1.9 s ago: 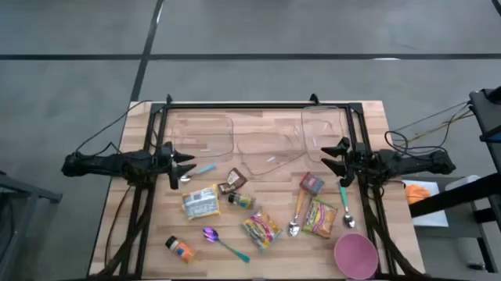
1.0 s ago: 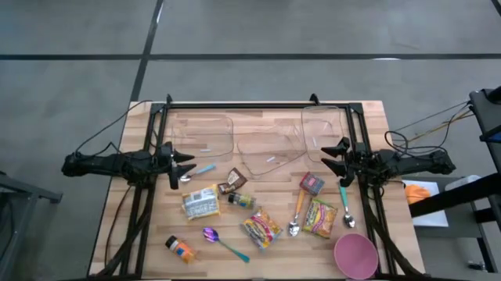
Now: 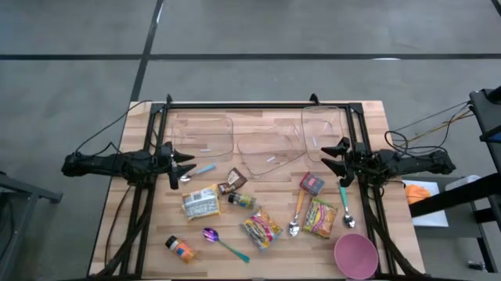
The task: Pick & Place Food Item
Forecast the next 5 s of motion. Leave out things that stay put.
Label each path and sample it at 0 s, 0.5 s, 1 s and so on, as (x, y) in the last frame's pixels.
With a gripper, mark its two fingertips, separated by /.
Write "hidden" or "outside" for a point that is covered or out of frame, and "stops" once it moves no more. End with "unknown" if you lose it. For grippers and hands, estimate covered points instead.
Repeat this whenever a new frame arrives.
robot's left gripper: (195, 158)/(197, 166) (195, 157)/(197, 165) (187, 139)/(186, 142) (185, 139)/(186, 144) (190, 143)/(192, 148) (195, 150)/(197, 155) (194, 150)/(198, 157) stops
robot's right gripper: (321, 159)/(321, 149) (321, 159)/(321, 149) (353, 151)/(344, 142) (345, 154)/(341, 147) (325, 171)/(324, 165) (322, 180)/(322, 175) (338, 184)/(347, 180) (333, 190)/(342, 185) (340, 206)/(352, 203) stops

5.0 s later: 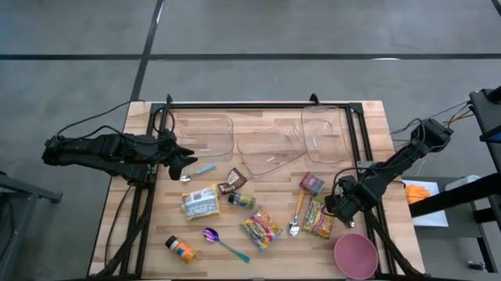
teal-handled spoon: (346, 205) (346, 205) (345, 185) (343, 166) (340, 149) (330, 142) (320, 136) (316, 137) (316, 139) (314, 140) (310, 143)
robot's right gripper: (339, 205)/(350, 203) (343, 205)/(346, 204) (341, 206)/(342, 206) (341, 192)/(342, 192) (339, 140)/(340, 139) (326, 124)/(327, 124) (317, 135)/(318, 135) (315, 143)/(316, 143) (314, 145)/(315, 145) stops

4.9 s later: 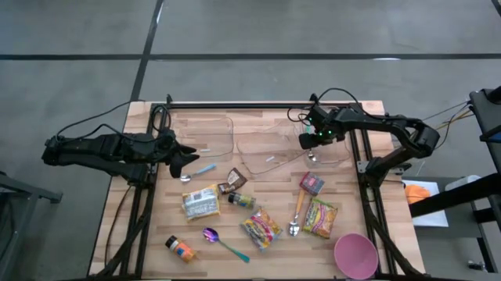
robot's right gripper: (311, 146)/(317, 145) (315, 141)/(322, 138) (318, 158)/(321, 153) (317, 178)/(320, 171) (318, 190)/(321, 183) (314, 191)/(318, 184) (312, 188)/(317, 183) (315, 189)/(320, 184) (316, 192)/(324, 184) (313, 194)/(324, 183) (312, 193)/(324, 180)

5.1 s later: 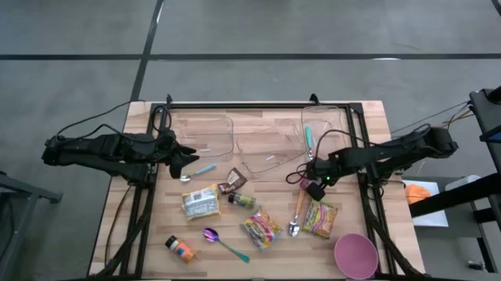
red-lidded spice tin: (312, 183) (312, 183) hidden hidden hidden hidden (274, 166) (271, 162) (267, 157) (263, 153) (261, 153)
robot's left gripper: (197, 151)/(200, 157) (197, 151)/(200, 157) (197, 151)/(200, 157) (197, 151)/(200, 157) (198, 153)/(201, 157) (216, 157)/(219, 158) (242, 159)/(247, 161) (255, 159)/(263, 159) (255, 154)/(264, 154) (256, 151)/(265, 151) (258, 151)/(264, 151)
robot's right gripper: (311, 192)/(323, 179) (310, 192)/(320, 178) (312, 195)/(319, 184) (310, 196)/(317, 185) (307, 190)/(313, 177) (291, 178)/(295, 163) (279, 175)/(282, 158) (278, 171)/(281, 155) (273, 167)/(277, 151) (268, 163)/(272, 147) (266, 163)/(269, 147)

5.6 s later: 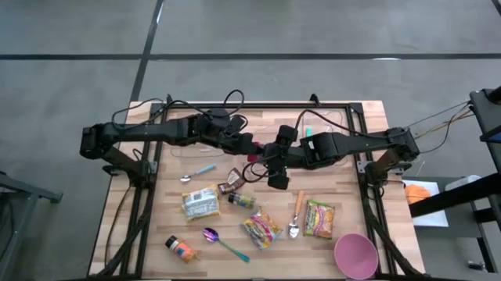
red-lidded spice tin: (258, 153) (234, 149) (209, 145) (184, 141) (188, 138) stops
robot's left gripper: (257, 152)/(263, 152) (252, 149)/(258, 150) (197, 129)/(205, 130) (183, 139)/(192, 142) (186, 136)/(195, 138) (185, 134)/(195, 135) (184, 137)/(193, 138) (181, 135)/(198, 137) (184, 126)/(199, 127) (192, 142)/(195, 144) (184, 191)/(184, 196)
robot's right gripper: (265, 164)/(269, 147) (264, 165)/(269, 145) (277, 154)/(284, 142) (299, 133)/(306, 124) (299, 136)/(305, 126) (304, 136)/(310, 126) stops

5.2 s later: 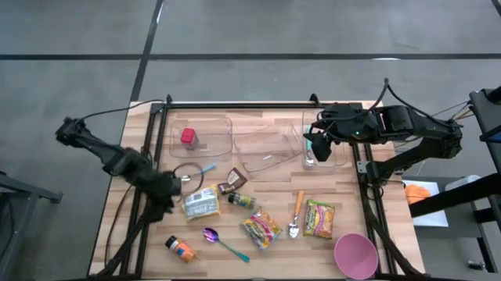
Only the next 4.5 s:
robot's left gripper: (173, 207)/(172, 213) (169, 224)/(166, 230) (166, 224)/(162, 230) (170, 233)/(166, 239) (172, 238)/(168, 244) (169, 241)/(163, 248) (176, 231)/(164, 248) (178, 230)/(167, 247) (178, 231)/(167, 249) (176, 235)/(169, 245)

